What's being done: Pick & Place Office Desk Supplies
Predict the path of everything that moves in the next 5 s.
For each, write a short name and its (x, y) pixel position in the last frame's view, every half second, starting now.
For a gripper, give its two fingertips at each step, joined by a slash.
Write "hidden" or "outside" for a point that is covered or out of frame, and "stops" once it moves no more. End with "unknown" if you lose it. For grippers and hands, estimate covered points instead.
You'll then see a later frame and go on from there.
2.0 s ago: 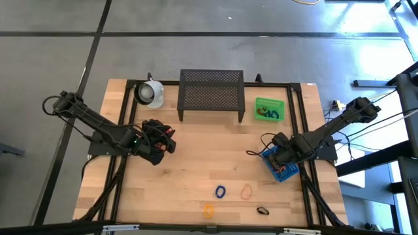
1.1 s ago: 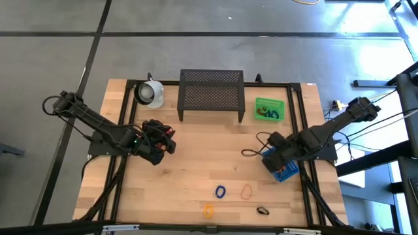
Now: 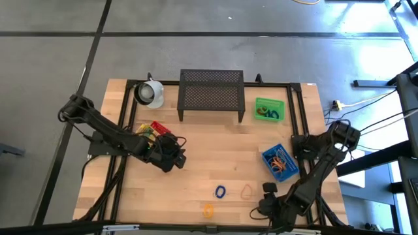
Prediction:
black coiled cable: hidden hidden hidden hidden (240, 171) (233, 155) (227, 145) hidden hidden hidden hidden
robot's left gripper: (181, 147)/(185, 150) (188, 154)/(191, 156) (190, 155)/(192, 158) (190, 155)/(192, 158) (190, 153)/(192, 155) (189, 146)/(192, 149) (188, 139)/(191, 142) (190, 141)/(192, 144) (191, 147)/(193, 151) (191, 151)/(193, 155) (190, 154)/(192, 157)
robot's right gripper: (263, 214)/(262, 206) (260, 211)/(260, 202) (259, 207)/(259, 206) (247, 192)/(247, 192) (238, 170)/(238, 170) (232, 154)/(232, 154) (225, 144)/(226, 143) (245, 152)/(246, 152) (270, 150)/(271, 150) (281, 160)/(281, 160) (278, 161)/(281, 159)

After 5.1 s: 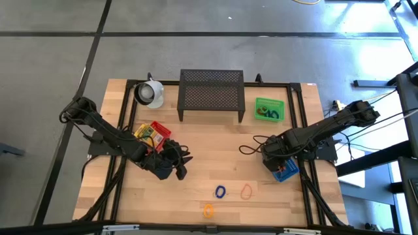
orange coiled cable: (246, 192) (246, 192) (246, 192) hidden hidden hidden hidden hidden (226, 163) (219, 148) hidden
robot's left gripper: (190, 154)/(192, 157) (190, 154)/(192, 158) (190, 152)/(192, 155) (195, 157)/(197, 160) (195, 160)/(197, 163) (195, 159)/(197, 162) (195, 159)/(197, 162) (195, 158)/(197, 161) (195, 155)/(197, 158) (196, 146)/(198, 150) (198, 135)/(201, 138)
robot's right gripper: (278, 162)/(281, 159) (269, 158)/(274, 153) (257, 171)/(259, 163) (253, 187)/(252, 178) (249, 189)/(246, 181) (247, 187)/(246, 182) (246, 185)/(246, 185) (232, 173)/(232, 173) (229, 156)/(229, 156) (222, 141)/(222, 141) (245, 144)/(245, 144)

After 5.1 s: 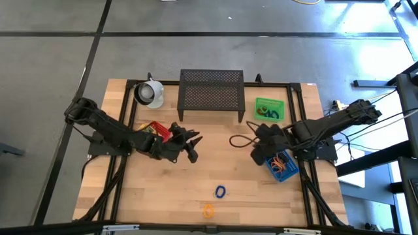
robot's left gripper: (199, 134)/(202, 137) (202, 133)/(204, 137) (202, 134)/(204, 137) (202, 134)/(204, 137) (202, 137)/(204, 141) (202, 138)/(204, 141) (202, 140)/(204, 144) (202, 142)/(204, 146) (200, 159)/(201, 163) (194, 173)/(195, 177) (193, 171)/(194, 175)
robot's right gripper: (252, 146)/(253, 146) (281, 153)/(282, 152) (283, 154)/(283, 154) (280, 156)/(284, 153) (277, 162)/(285, 156) (276, 160)/(282, 155) (276, 158)/(283, 152) (251, 159)/(255, 151) (229, 174)/(228, 164) (220, 192)/(217, 182) (221, 191)/(218, 182)

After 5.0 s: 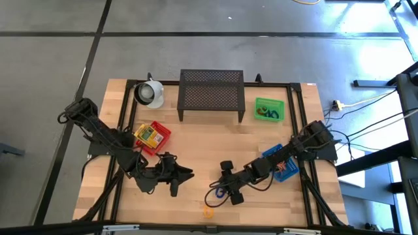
blue hair tie: (220, 192) (219, 189) (218, 186) (217, 177) (217, 144) (222, 124) hidden hidden hidden hidden hidden
robot's left gripper: (193, 171)/(194, 175) (193, 168)/(194, 172) (192, 166)/(194, 169) (192, 162)/(194, 165) (192, 161)/(193, 165) (193, 167)/(194, 172) (193, 169)/(194, 173) (190, 170)/(191, 175) (188, 182)/(189, 186) (189, 178)/(189, 183) (191, 168)/(191, 173)
robot's right gripper: (221, 191)/(218, 182) (220, 187)/(219, 182) (221, 185)/(221, 184) (216, 176)/(216, 176) (221, 140)/(222, 139) (228, 117)/(228, 117) (261, 110)/(262, 110) (277, 102)/(278, 102) (277, 107)/(277, 107) (271, 109)/(274, 109) (267, 107)/(277, 106)

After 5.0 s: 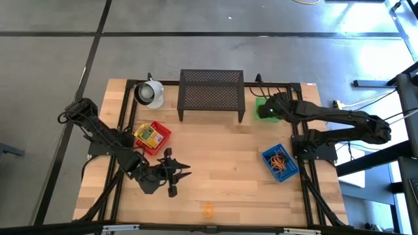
yellow hair tie: (208, 211) (208, 211) (208, 211) (208, 211) (208, 211) (208, 208) (213, 181) (222, 141) (224, 130) (226, 119) (226, 119)
robot's left gripper: (191, 168)/(191, 173) (191, 165)/(192, 170) (203, 159)/(205, 163) (216, 189)/(215, 196) (209, 201)/(207, 208) (208, 199)/(206, 204) (211, 187)/(211, 187) (216, 140)/(217, 140) (212, 113)/(213, 114) (220, 118)/(221, 119) (222, 117)/(223, 118)
robot's right gripper: (267, 107)/(277, 106) (259, 106)/(266, 103) (253, 132)/(258, 129) (248, 158)/(252, 154) (247, 165)/(251, 160) (247, 166)/(250, 161) (247, 166)/(251, 161) (245, 162)/(249, 157) (233, 141)/(237, 136) (225, 126)/(231, 118) (224, 124)/(230, 116)

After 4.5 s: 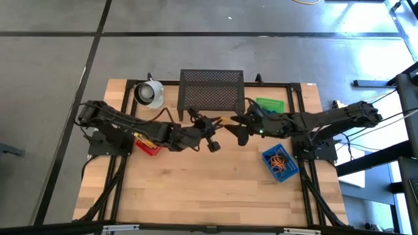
yellow hair tie: (226, 119) (226, 119) (227, 119) (227, 117) (242, 108) hidden hidden hidden hidden hidden (273, 114)
robot's left gripper: (220, 118)/(221, 119) (222, 117)/(223, 118) (224, 118)/(225, 119) (217, 114)/(220, 119) (207, 113)/(212, 118) (189, 116)/(194, 121) (189, 114)/(193, 118) (185, 101)/(187, 103) (179, 96)/(182, 98) (153, 128)/(158, 134) (145, 143)/(143, 149)
robot's right gripper: (225, 126)/(231, 118) (224, 124)/(230, 116) (227, 121)/(228, 120) (228, 120)/(228, 120) (236, 110)/(237, 110) (273, 107)/(274, 107) (278, 113)/(279, 113) (275, 110)/(276, 110) (270, 111)/(278, 110) (268, 110)/(277, 109) (264, 98)/(272, 95)

